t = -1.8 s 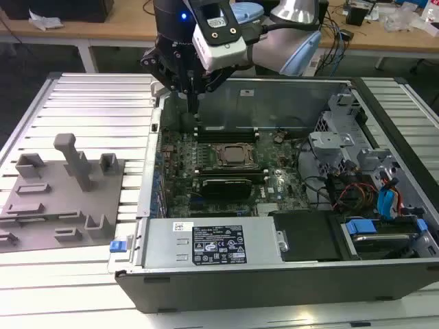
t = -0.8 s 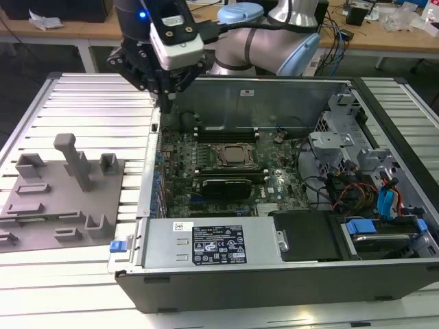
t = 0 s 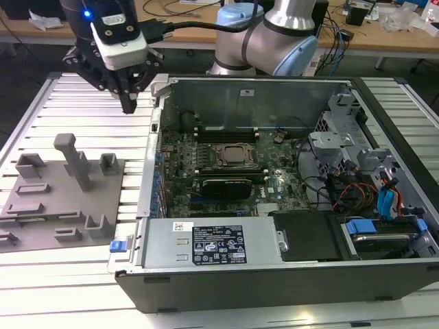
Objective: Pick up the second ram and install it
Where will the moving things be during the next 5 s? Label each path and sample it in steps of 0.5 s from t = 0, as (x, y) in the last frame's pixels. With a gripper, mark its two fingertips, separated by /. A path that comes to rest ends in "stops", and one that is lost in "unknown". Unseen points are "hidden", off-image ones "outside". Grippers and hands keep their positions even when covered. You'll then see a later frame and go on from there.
black robot gripper: (128, 113)/(131, 111) (115, 113)/(118, 111) (102, 113)/(105, 111) (89, 113)/(92, 111) (76, 113)/(80, 111) (64, 113)/(68, 111) (53, 113)/(57, 110) (40, 113)/(44, 110) (29, 113)/(33, 111) (21, 114)/(25, 111) (13, 114)/(18, 112)

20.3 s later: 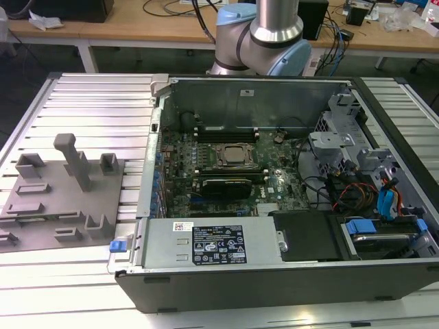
black robot gripper: outside outside outside outside outside outside (0, 164)/(5, 150) (0, 165)/(6, 152) (1, 168)/(8, 154) (2, 170)/(9, 156) (3, 173)/(10, 158)

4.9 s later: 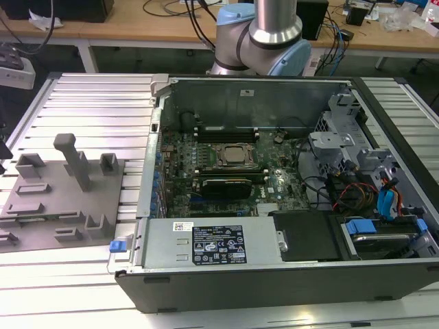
black robot gripper: (3, 172)/(10, 158) (4, 175)/(11, 160) (6, 177)/(13, 162) (9, 181)/(16, 166) (12, 184)/(19, 169) (14, 187)/(21, 172) (16, 190)/(23, 175) (18, 193)/(24, 178) (19, 195)/(26, 180) (21, 198)/(28, 183) (21, 198)/(28, 183)

